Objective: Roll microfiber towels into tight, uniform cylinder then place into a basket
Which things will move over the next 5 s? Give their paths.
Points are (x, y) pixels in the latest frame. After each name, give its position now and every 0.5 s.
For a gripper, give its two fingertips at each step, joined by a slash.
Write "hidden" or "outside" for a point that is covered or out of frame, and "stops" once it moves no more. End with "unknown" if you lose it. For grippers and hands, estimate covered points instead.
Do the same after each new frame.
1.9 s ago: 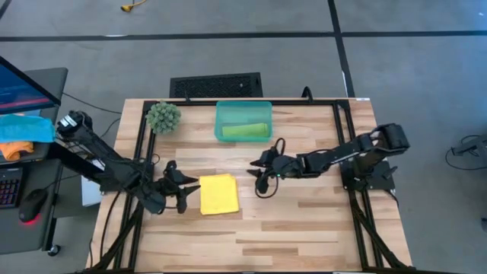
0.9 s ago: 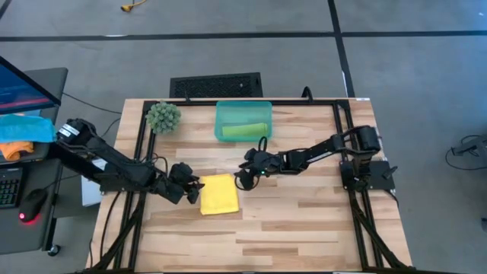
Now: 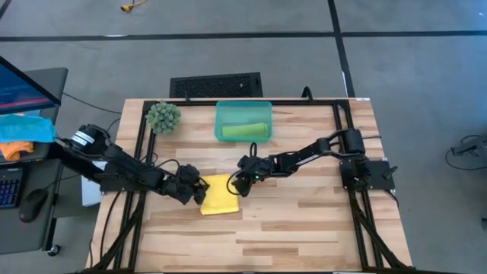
yellow microfiber towel: (219, 194) (221, 196) (221, 199) (224, 205) (225, 209) (228, 210) (231, 209) stops
robot's left gripper: (204, 181)/(209, 187) (207, 184)/(211, 190) (209, 189)/(210, 190) (212, 196)/(212, 196) (212, 203)/(212, 203) (212, 204)/(212, 204) (215, 205)/(215, 205) stops
robot's right gripper: (232, 184)/(236, 177) (233, 185)/(235, 182) (234, 188)/(234, 187) (235, 189)/(235, 189) (240, 194)/(240, 193) (241, 192)/(241, 191) (243, 189)/(243, 189) (244, 192)/(243, 190) (246, 197)/(246, 190) (230, 193)/(230, 191) (234, 199)/(234, 199)

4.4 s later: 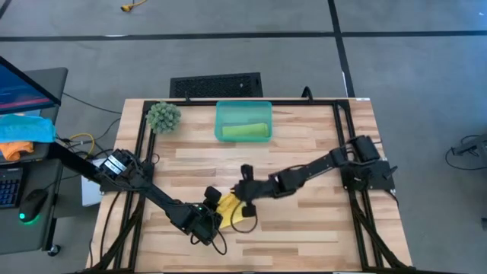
robot's left gripper: (215, 207)/(215, 207) (215, 206)/(215, 206) (214, 205)/(214, 205) (214, 205)/(214, 205) (214, 205)/(214, 205) (214, 204)/(213, 205) (213, 203)/(211, 210) (219, 199)/(219, 206) (219, 197)/(221, 203) (217, 202)/(219, 209) (216, 201)/(217, 208)
robot's right gripper: (231, 194)/(231, 190) (234, 197)/(234, 197) (236, 200)/(236, 199) (234, 199)/(234, 198) (233, 194)/(233, 194) (237, 196)/(237, 195) stops

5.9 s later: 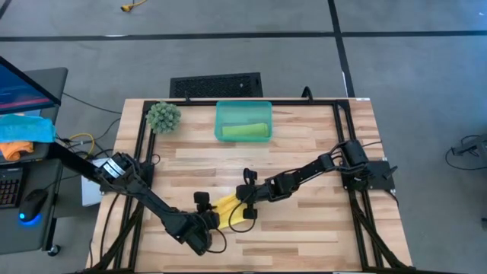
robot's right gripper: (238, 196)/(238, 195) (238, 196)/(238, 195) (238, 196)/(238, 195) (244, 197)/(244, 196) (262, 182)/(262, 181) (248, 185)/(249, 183) (239, 193)/(239, 187) (242, 201)/(242, 196) (245, 206)/(246, 203) stops

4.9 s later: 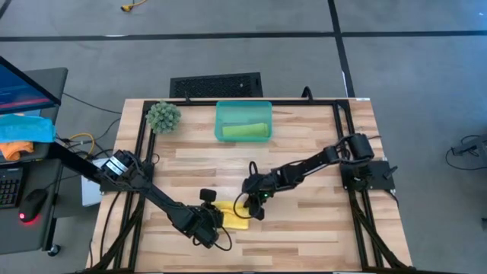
robot's left gripper: (215, 210)/(215, 210) (216, 210)/(216, 210) (221, 220)/(221, 220) (219, 218)/(219, 218) (218, 219)/(218, 219) (218, 219)/(218, 219) (218, 219)/(218, 219) (218, 219)/(218, 220) (217, 219)/(217, 219) stops
robot's right gripper: (245, 206)/(245, 206) (247, 200)/(247, 200) (247, 199)/(247, 199) (249, 205)/(249, 202) (245, 205)/(245, 196) (241, 201)/(243, 193) (242, 207)/(242, 200) (241, 209)/(242, 203) (246, 217)/(245, 210) (245, 218)/(245, 212) (247, 215)/(248, 211)

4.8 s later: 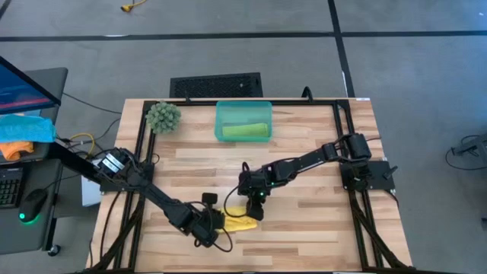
yellow microfiber towel: (237, 218) (235, 215) (233, 212) (234, 212) (233, 210) (232, 208) (231, 207) (232, 205) (234, 202) (237, 199) (239, 196)
robot's left gripper: (217, 217)/(217, 218) (218, 212)/(218, 212) (217, 212)/(217, 213) (218, 207)/(217, 214) (221, 215)/(220, 223) (225, 216)/(225, 225) (222, 211)/(222, 218) (223, 213)/(223, 214) (221, 204)/(221, 204) (223, 198)/(223, 198) (228, 186)/(228, 186)
robot's right gripper: (246, 216)/(247, 210) (247, 210)/(247, 210) (247, 207)/(247, 206) (247, 206)/(247, 205) (246, 203)/(246, 202) (246, 200)/(246, 200) (246, 200)/(246, 200) (246, 201)/(246, 200) (247, 203)/(247, 202) (248, 204)/(248, 204) (248, 208)/(248, 207)

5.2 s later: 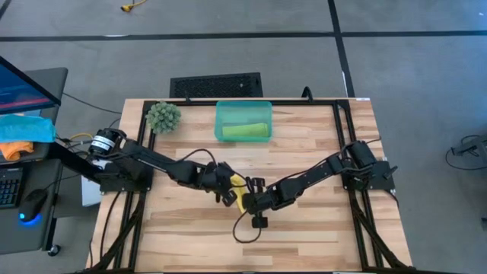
robot's left gripper: (233, 185)/(233, 185) (232, 182)/(232, 182) (227, 188)/(227, 189) (226, 186)/(228, 191) (223, 182)/(224, 188) (219, 210)/(220, 217) (229, 211)/(230, 218) (234, 199)/(236, 205) (242, 200)/(243, 207) (247, 193)/(248, 199) (228, 210)/(229, 217)

